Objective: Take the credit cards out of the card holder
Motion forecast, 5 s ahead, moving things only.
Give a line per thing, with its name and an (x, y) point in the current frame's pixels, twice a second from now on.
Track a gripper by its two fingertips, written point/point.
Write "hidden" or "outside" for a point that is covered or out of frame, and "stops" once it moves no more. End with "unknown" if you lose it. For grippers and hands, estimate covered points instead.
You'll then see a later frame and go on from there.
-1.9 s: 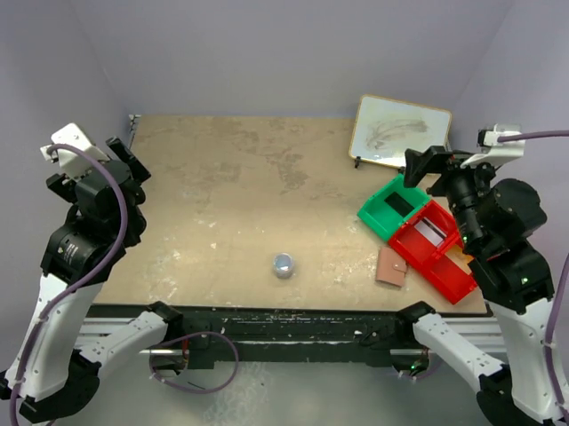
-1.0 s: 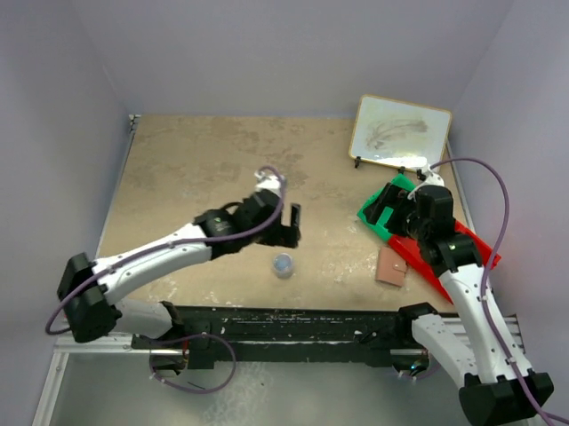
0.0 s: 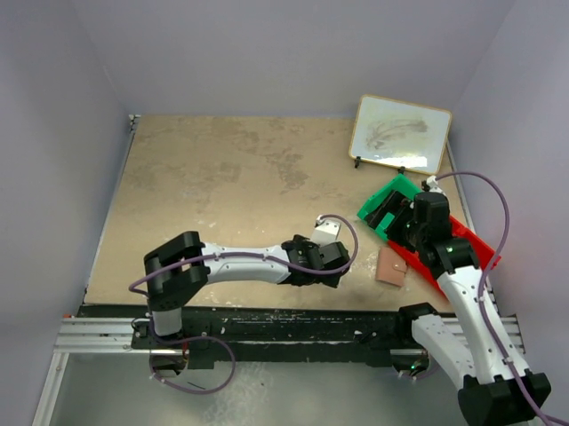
small grey lidded jar: hidden hidden (233, 260) (220, 260) (201, 261) stops
joined green and red bins: (427, 236) (427, 236) (427, 236) (427, 236) (427, 236) (425, 234) (423, 233) (423, 233) (423, 233) (420, 228) (393, 224)
left gripper: (325, 275)/(300, 240) (298, 273)/(275, 244) (269, 270)/(252, 245) (252, 261)/(242, 239) (246, 250)/(241, 229) (249, 248)/(244, 227) (251, 248)/(246, 225) stops
right gripper: (367, 223)/(388, 236) (365, 225)/(385, 237) (366, 222)/(384, 233) (375, 212)/(391, 224) (387, 200)/(401, 214) (385, 199)/(399, 212) (384, 197)/(398, 210) (389, 201)/(401, 211) (392, 206)/(401, 215) (393, 213)/(400, 219) (365, 214)/(372, 219)

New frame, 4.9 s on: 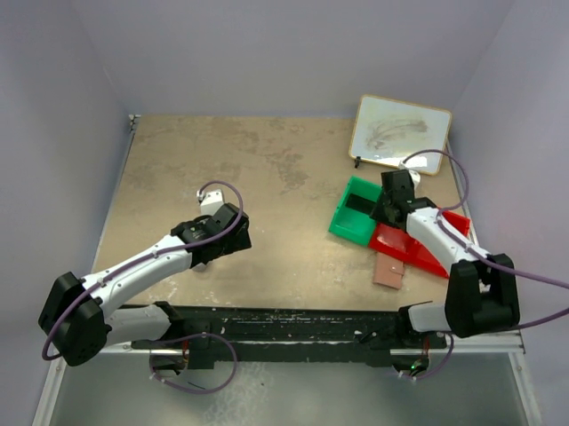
small grey lidded jar: (201, 261) (201, 261) hidden hidden hidden hidden hidden hidden hidden (182, 248) (182, 248)
joined green and red bins: (399, 226) (348, 210) (308, 195) (301, 194) stops
brown leather card holder: (389, 269) (389, 269) (389, 269) (389, 269) (389, 269) (389, 269) (386, 269) (371, 268) (330, 284) (326, 285) (317, 283)
left gripper: (249, 246)/(245, 222) (244, 243)/(237, 217) (237, 252)/(224, 218) (243, 260)/(230, 228) (243, 256)/(236, 230) (234, 247)/(228, 223) (237, 240)/(220, 209) (243, 239)/(223, 208) (254, 236)/(232, 206) (287, 257)/(266, 224) (310, 272)/(291, 240)
right gripper: (372, 216)/(379, 221) (321, 203)/(328, 207) (282, 194)/(289, 196) (273, 194)/(281, 196) (338, 201)/(353, 210) (388, 218)/(406, 235) (383, 239)/(410, 277) (360, 244)/(384, 269) (314, 262)/(337, 275) (324, 277)/(346, 289) (322, 285)/(341, 295)

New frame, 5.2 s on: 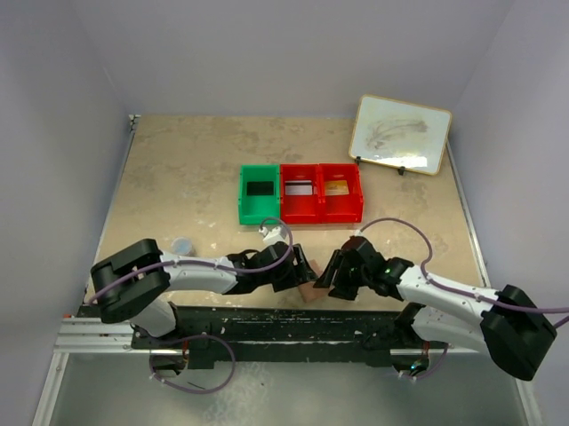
left gripper: (316, 277)/(299, 246) (301, 270)/(288, 251) (298, 275)/(290, 263) (300, 278)/(293, 266) stops
right gripper: (316, 286)/(331, 295) (307, 281)/(325, 289) (313, 277)/(325, 282) (310, 275)/(320, 278) (305, 274)/(313, 277) (307, 275)/(314, 278) (311, 276)/(318, 279) (312, 276)/(320, 278) (308, 275)/(316, 278) (312, 276)/(318, 279) (319, 276)/(325, 279)

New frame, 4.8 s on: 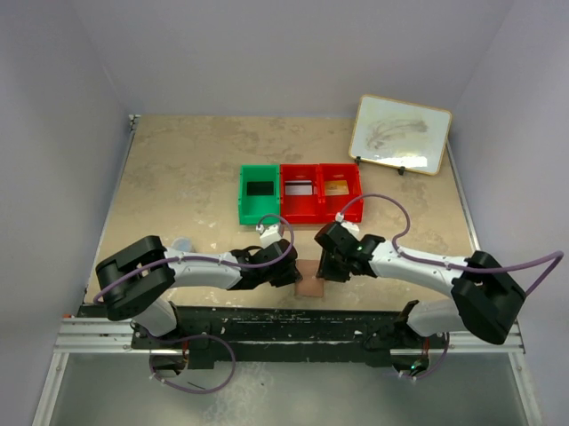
brown leather card holder: (309, 279) (309, 278) (308, 278) (307, 277) (302, 273) (291, 271) (282, 270) (281, 270) (288, 271) stops
left gripper: (301, 278)/(295, 266) (301, 278)/(295, 266) (300, 278)/(294, 266) (298, 276)/(290, 262) (286, 264)/(268, 241) (272, 257)/(248, 232) (272, 265)/(251, 238) (276, 266)/(254, 239) (287, 266)/(266, 239) (301, 269)/(281, 239) (309, 273)/(293, 242)
right gripper: (317, 277)/(324, 280) (323, 275)/(328, 277) (328, 272)/(333, 275) (328, 275)/(332, 277) (317, 265)/(321, 268) (302, 261)/(307, 264) (293, 259)/(297, 261) (302, 263)/(306, 265) (318, 274)/(322, 276) stops

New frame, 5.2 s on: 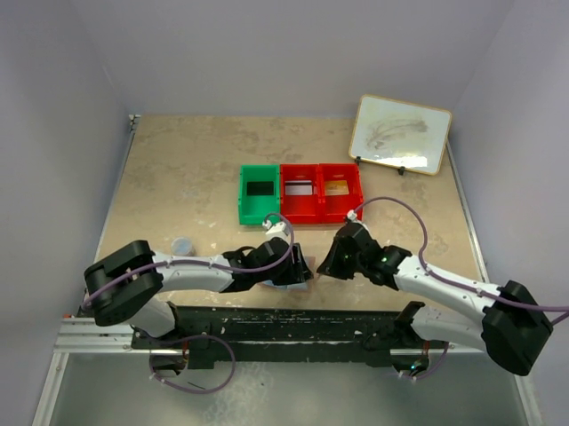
left gripper: (311, 277)/(298, 245) (305, 278)/(296, 252) (303, 278)/(295, 253) (302, 277)/(292, 250) (302, 272)/(287, 242) (295, 274)/(283, 247) (288, 275)/(280, 251) (291, 275)/(282, 248) (295, 274)/(284, 246) (300, 271)/(283, 243) (296, 266)/(274, 238)
right gripper: (317, 271)/(321, 273) (306, 256)/(310, 258) (307, 250)/(317, 254) (303, 256)/(308, 258) (303, 269)/(308, 271) (300, 271)/(305, 273) (297, 272)/(302, 274) (297, 272)/(302, 274) (298, 272)/(304, 274) (302, 272)/(308, 274) (304, 272)/(309, 276)

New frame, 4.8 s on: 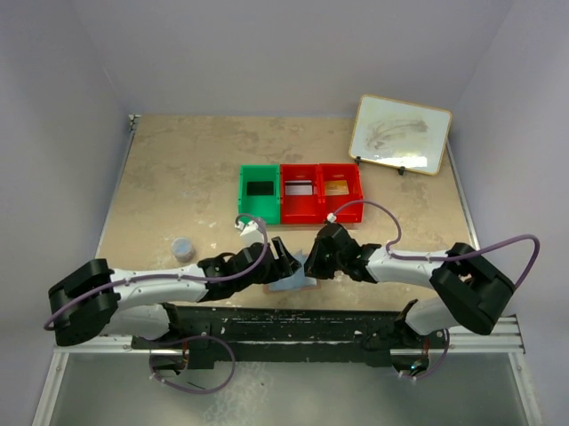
left gripper: (300, 265)/(276, 238) (289, 267)/(269, 239) (292, 269)/(272, 241) (297, 269)/(277, 241) (303, 269)/(282, 240) (307, 269)/(286, 240) (310, 271)/(291, 242) (318, 273)/(303, 241) (320, 277)/(307, 245) (309, 276)/(298, 245) (296, 273)/(285, 242)
right gripper: (304, 272)/(309, 276) (303, 272)/(309, 276) (302, 272)/(308, 276) (303, 272)/(308, 276) (305, 271)/(312, 275) (309, 266)/(321, 272) (308, 263)/(319, 268) (313, 259)/(322, 263) (313, 261)/(321, 265) (311, 265)/(318, 269) (308, 270)/(316, 273)

